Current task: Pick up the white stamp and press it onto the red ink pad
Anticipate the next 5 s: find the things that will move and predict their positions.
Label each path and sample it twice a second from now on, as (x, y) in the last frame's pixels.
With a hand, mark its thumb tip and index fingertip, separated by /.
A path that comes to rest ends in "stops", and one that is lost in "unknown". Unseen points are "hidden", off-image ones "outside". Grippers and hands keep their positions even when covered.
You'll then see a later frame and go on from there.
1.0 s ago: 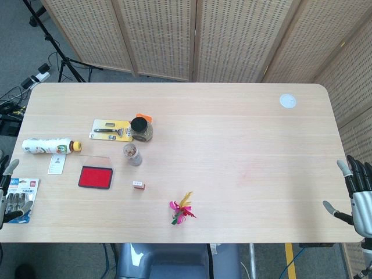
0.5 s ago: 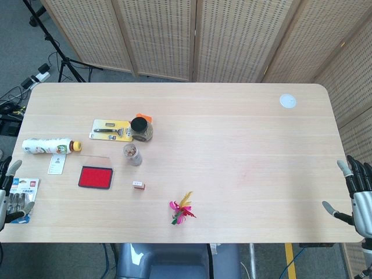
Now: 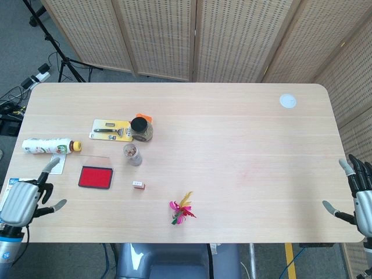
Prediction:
white stamp: (139, 185) (139, 185) (139, 185) (139, 185) (139, 185) (139, 185) (140, 184) (127, 180) (95, 176) (88, 174) (90, 175)
left robot hand: (65, 201)/(59, 159) (111, 193)/(119, 163) (138, 189)/(144, 171) (143, 187)/(146, 176) (141, 186)/(143, 178) (140, 185)/(142, 179) (140, 184)/(141, 180) (126, 181)/(127, 176) (94, 178)/(96, 172) (87, 176)/(89, 170) (88, 177)/(90, 171)
right robot hand: (324, 202)/(341, 160) (327, 200)/(346, 157) (330, 198)/(351, 155) (332, 197)/(354, 154) (332, 198)/(354, 155) (332, 198)/(355, 155) (333, 197)/(356, 154) (332, 198)/(354, 155) (331, 198)/(353, 155) (332, 197)/(354, 154) (333, 197)/(356, 154)

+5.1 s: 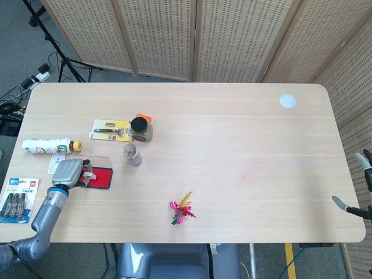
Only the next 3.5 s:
white stamp: (90, 176) (91, 176) (90, 177) (91, 175) (104, 176) (117, 180) (120, 181) (120, 182)
left robot hand: (89, 177)/(91, 171) (90, 178)/(92, 172) (90, 178)/(91, 173) (90, 177)/(92, 171) (102, 178)/(104, 172) (113, 181)/(117, 176) (117, 183)/(121, 177) (117, 184)/(121, 178)

